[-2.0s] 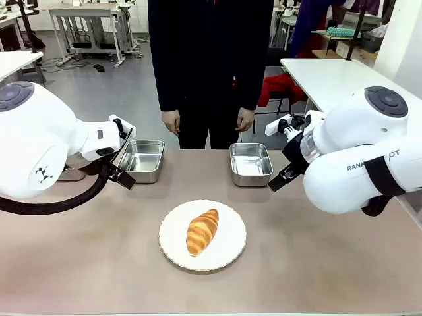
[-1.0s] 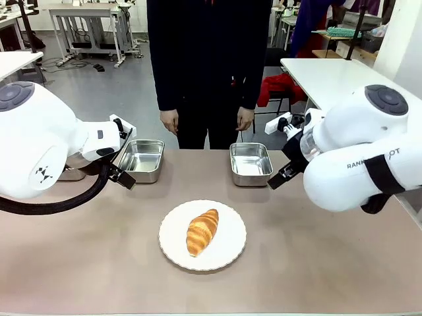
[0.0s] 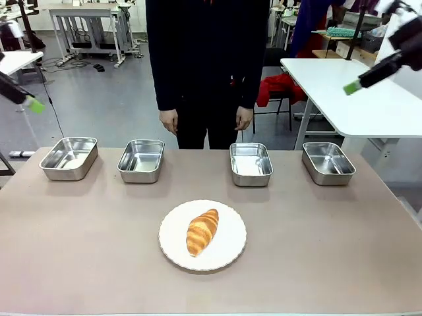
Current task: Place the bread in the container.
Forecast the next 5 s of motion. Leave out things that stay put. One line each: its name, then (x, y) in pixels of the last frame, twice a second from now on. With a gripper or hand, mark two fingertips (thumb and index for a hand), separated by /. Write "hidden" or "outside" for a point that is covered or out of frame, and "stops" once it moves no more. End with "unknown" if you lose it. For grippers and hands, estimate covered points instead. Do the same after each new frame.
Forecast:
robot's left gripper: (41, 112)/(34, 101) (18, 115)/(16, 101) outside outside outside outside stops
robot's right gripper: (359, 84)/(346, 92) (367, 89)/(354, 99) (403, 80)/(392, 91) outside outside outside stops

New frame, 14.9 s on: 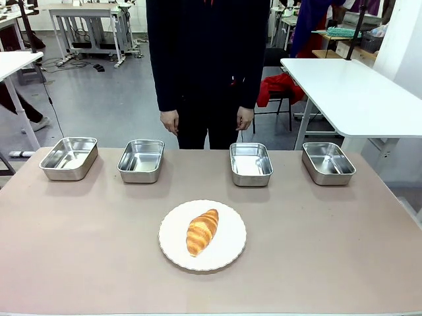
hand on the left: (177, 131)/(177, 136) (177, 132)/(176, 136) (177, 132)/(176, 136) (177, 132)/(176, 136) (177, 132)/(176, 136) (177, 132)/(176, 136) (177, 132)/(176, 136) (177, 132)/(176, 136) (177, 132)/(176, 136) (171, 131)/(169, 136) (140, 128)/(133, 134)

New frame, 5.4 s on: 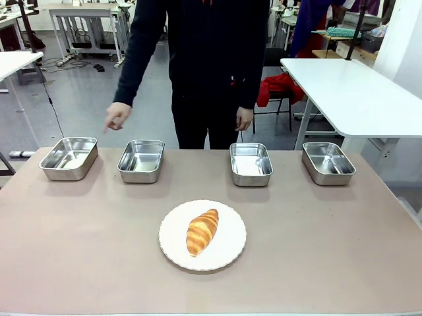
hand on the left: (115, 126)/(104, 132) (102, 128)/(85, 135) (102, 131)/(85, 138) stops
hand on the right: (238, 127)/(236, 130) (242, 126)/(240, 129) (254, 124)/(252, 128) (262, 122)/(259, 126) (252, 124)/(249, 128) (242, 126)/(239, 130) (238, 126)/(236, 130) stops
robot's left gripper: outside outside outside outside outside (14, 74)/(9, 66) (121, 112)/(104, 106) (161, 162)/(139, 155) (160, 159)/(138, 152) (199, 180)/(170, 173) (207, 203)/(177, 194)

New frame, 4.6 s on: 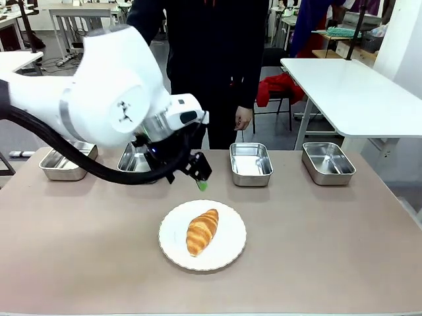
golden croissant: (202, 232) (202, 232) (203, 232) (203, 232) (203, 232) (203, 232) (203, 231) (188, 200) (171, 161) (113, 133) (83, 125)
robot's left gripper: (203, 188)/(174, 180) (207, 206)/(177, 197) (217, 224)/(188, 214) (223, 236)/(194, 225) (219, 240)/(191, 228) (216, 242)/(196, 233) (214, 240)/(197, 232) (214, 236)/(199, 230) (196, 176)/(182, 172) (113, 127)/(100, 125) (95, 130)/(83, 128)

